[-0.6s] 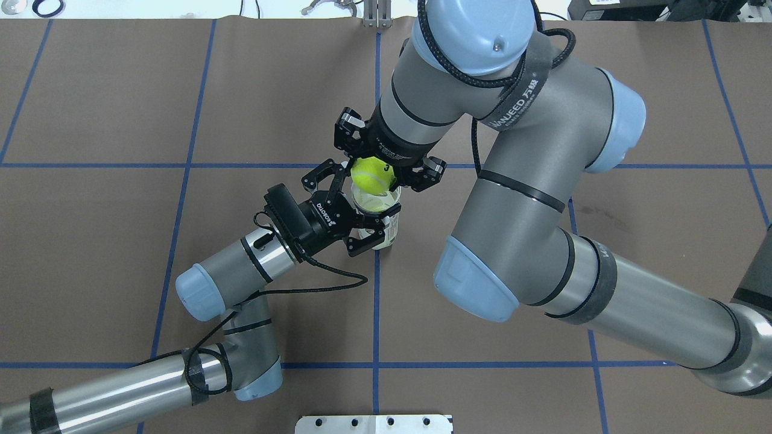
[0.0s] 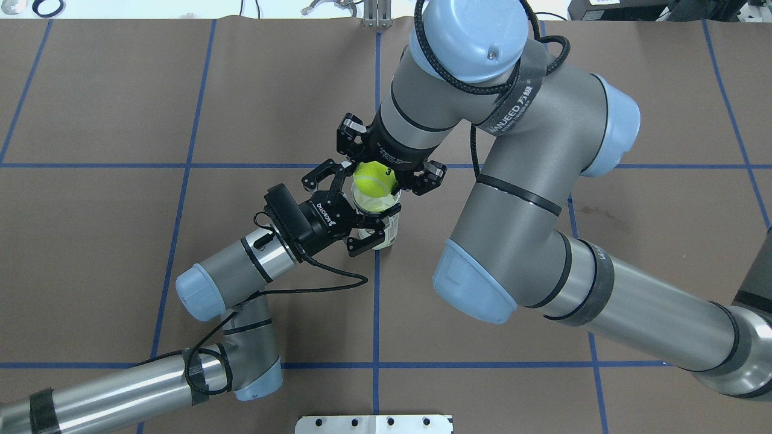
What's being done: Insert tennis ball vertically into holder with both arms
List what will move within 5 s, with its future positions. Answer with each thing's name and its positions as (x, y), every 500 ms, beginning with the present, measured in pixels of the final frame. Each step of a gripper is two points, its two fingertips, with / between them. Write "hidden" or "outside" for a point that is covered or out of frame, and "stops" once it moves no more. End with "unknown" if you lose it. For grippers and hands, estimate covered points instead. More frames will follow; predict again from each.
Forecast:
yellow tennis ball: (374, 180) (375, 188) (377, 196) (378, 203) stops
robot's left gripper: (368, 163)/(399, 204) (368, 163)/(399, 204) (369, 161)/(399, 203) (351, 146)/(385, 191) (263, 112)/(303, 147) (187, 97)/(231, 120) (138, 78)/(183, 95) (61, 71)/(106, 84) outside/(36, 113) outside outside
robot's right gripper: (356, 170)/(393, 190) (350, 166)/(403, 194) (372, 157)/(424, 186) (417, 141)/(468, 169) (455, 129)/(506, 154) (515, 117)/(567, 133) (580, 97)/(633, 104) (623, 88)/(675, 91) (694, 98)/(745, 99) (770, 131)/outside outside

